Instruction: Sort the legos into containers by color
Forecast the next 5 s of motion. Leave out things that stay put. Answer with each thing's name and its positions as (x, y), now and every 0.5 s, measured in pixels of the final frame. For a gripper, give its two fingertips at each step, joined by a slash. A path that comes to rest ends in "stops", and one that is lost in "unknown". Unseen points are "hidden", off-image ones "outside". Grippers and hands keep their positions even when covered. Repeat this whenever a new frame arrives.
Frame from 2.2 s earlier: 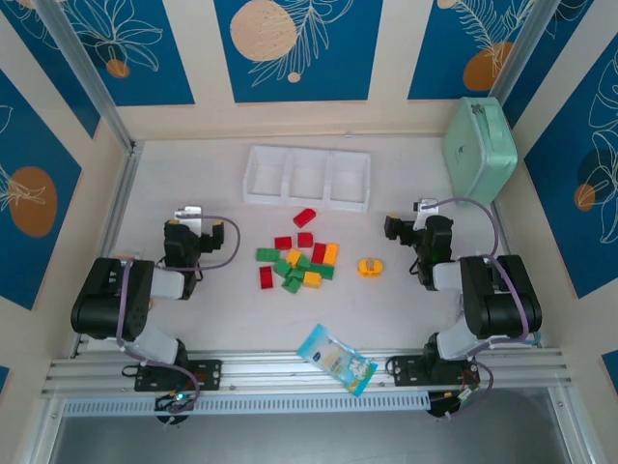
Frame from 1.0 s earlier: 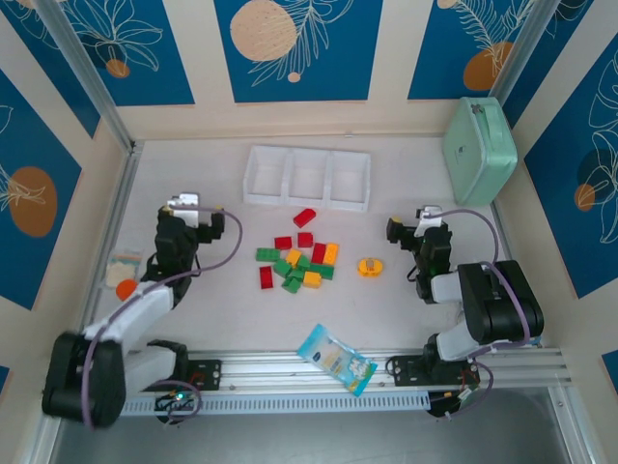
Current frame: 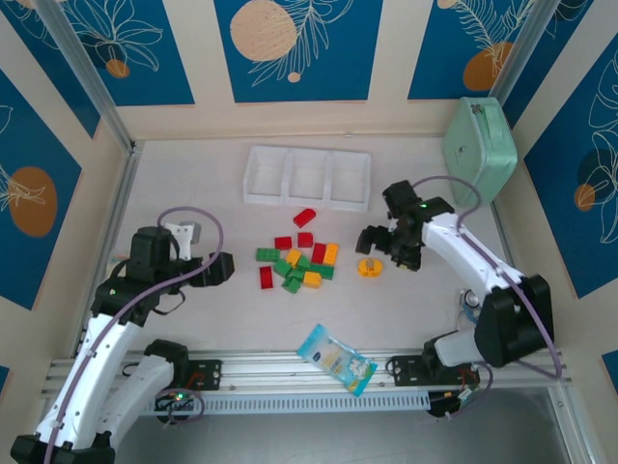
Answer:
rounded yellow lego: (370, 267) (370, 267) (368, 264) (359, 240) (343, 175) (345, 188) (349, 180) stops
robot's right gripper: (365, 254)/(399, 264) (356, 267)/(388, 271) (359, 268)/(381, 269) (348, 237)/(369, 239) (335, 175)/(354, 177) (329, 174)/(359, 178) (328, 179)/(361, 187) (317, 224)/(348, 232) (301, 211)/(330, 223) (295, 211)/(320, 222) (295, 209)/(319, 218)

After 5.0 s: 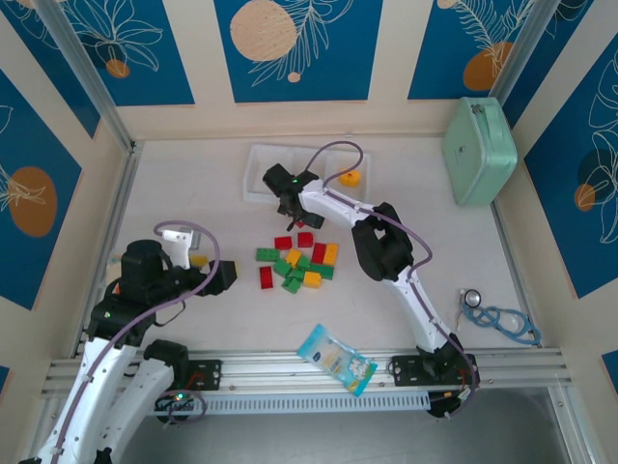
long red lego: (304, 218) hidden hidden (301, 219) hidden (300, 188) (300, 189) hidden (300, 189) (300, 189) hidden
robot's right gripper: (296, 209)/(319, 218) (299, 216)/(319, 221) (306, 219)/(315, 220) (303, 218)/(312, 220) (284, 185)/(293, 186) (299, 172)/(308, 173) (292, 170)/(319, 173) (291, 197)/(324, 197) (298, 228)/(322, 227) (299, 233)/(321, 231) (299, 236)/(319, 234)

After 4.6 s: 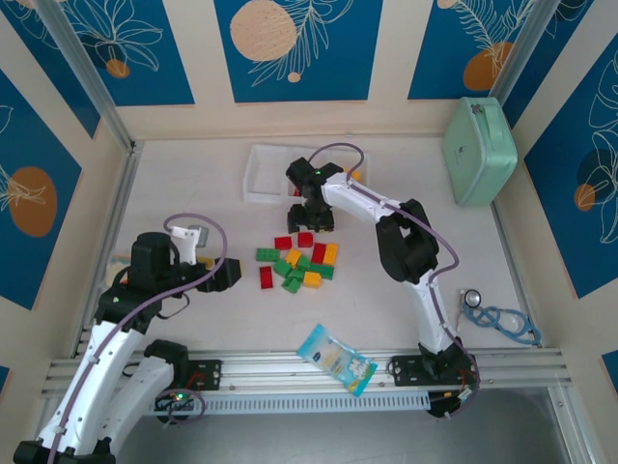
small red lego: (305, 240) (306, 240) (305, 233) (304, 226) (304, 183) (310, 183) (311, 192) stops
robot's left gripper: (213, 262)/(241, 264) (213, 262)/(241, 264) (213, 262)/(241, 264) (213, 262)/(241, 264) (214, 262)/(241, 264) (213, 262)/(241, 264) (208, 268)/(239, 265) (238, 255)/(270, 254) (266, 237)/(295, 240) (270, 240)/(291, 243) (271, 241)/(290, 244)
robot's right gripper: (298, 233)/(320, 231) (297, 236)/(317, 234) (302, 240)/(315, 238) (300, 225)/(312, 222) (295, 166)/(307, 164) (298, 167)/(323, 166) (307, 170)/(341, 168) (345, 233)/(379, 232) (377, 249)/(409, 255) (376, 249)/(406, 257) (374, 250)/(404, 258)

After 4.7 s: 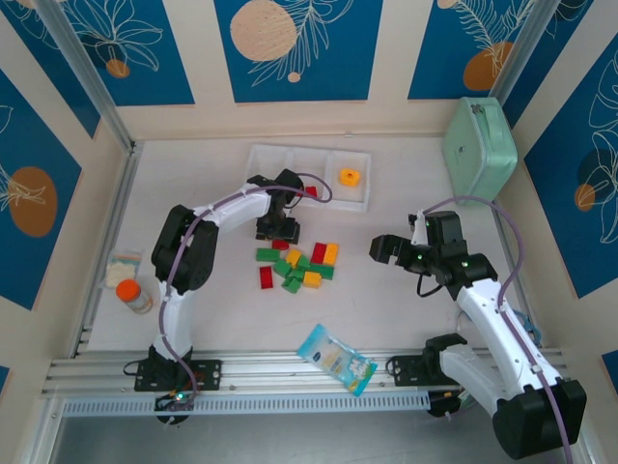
small red lego: (280, 244) hidden hidden hidden hidden (303, 175) stops
long yellow lego: (330, 253) (330, 253) (330, 253) (330, 253) (330, 253) (330, 253) (330, 253) (329, 252) (340, 245) (353, 240) (354, 240)
robot's left gripper: (271, 240)/(290, 243) (272, 245)/(288, 247) (274, 236)/(287, 238) (305, 167)/(318, 168) (293, 170)/(320, 170) (274, 184)/(305, 185) (232, 236)/(266, 238) (209, 254)/(245, 258) (214, 266)/(248, 270) (215, 271)/(248, 276) (220, 274)/(252, 279)
robot's right gripper: (375, 248)/(405, 256) (374, 250)/(404, 258) (375, 249)/(405, 258) (370, 257)/(401, 263) (365, 265)/(396, 270) (362, 255)/(389, 262) (342, 249)/(363, 253) (331, 253)/(343, 253) (349, 240)/(359, 240) (347, 234)/(373, 237) (344, 242)/(362, 243)

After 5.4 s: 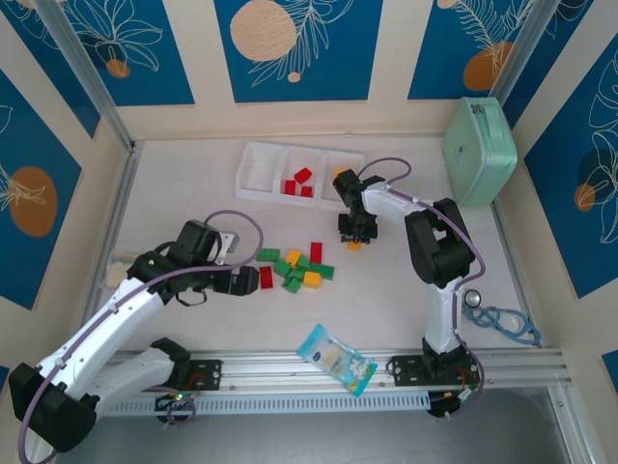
long yellow lego: (354, 240) (337, 190) (339, 179) (345, 189) hidden (348, 194) stops
robot's right gripper: (351, 242)/(359, 243) (330, 198)/(338, 198) (334, 176)/(343, 176) (325, 181)/(354, 180) (328, 214)/(357, 207) (337, 296)/(348, 265) (330, 284)/(334, 259) (325, 272)/(327, 255) (323, 274)/(326, 255) (328, 274)/(330, 260) (327, 272)/(328, 266)

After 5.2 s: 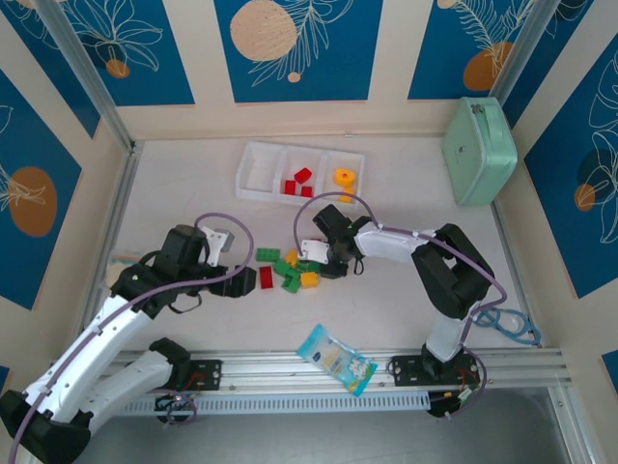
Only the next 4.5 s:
long green lego: (320, 266) (321, 260) (267, 197) (246, 158) (259, 171) (263, 188) (263, 188) (263, 188) hidden hidden
robot's left gripper: (221, 269)/(252, 276) (202, 261)/(236, 267) (196, 261)/(232, 266) (197, 261)/(232, 266) (199, 262)/(233, 267) (203, 265)/(237, 269) (228, 263)/(260, 269) (259, 246)/(267, 277) (271, 242)/(271, 262) (270, 241)/(271, 256)
robot's right gripper: (328, 272)/(328, 265) (327, 266)/(329, 258) (264, 202)/(269, 198) (245, 163)/(250, 164) (256, 162)/(271, 167) (263, 159)/(288, 163) (327, 221)/(355, 206) (370, 235)/(404, 221) (375, 246)/(408, 236) (374, 244)/(406, 234)

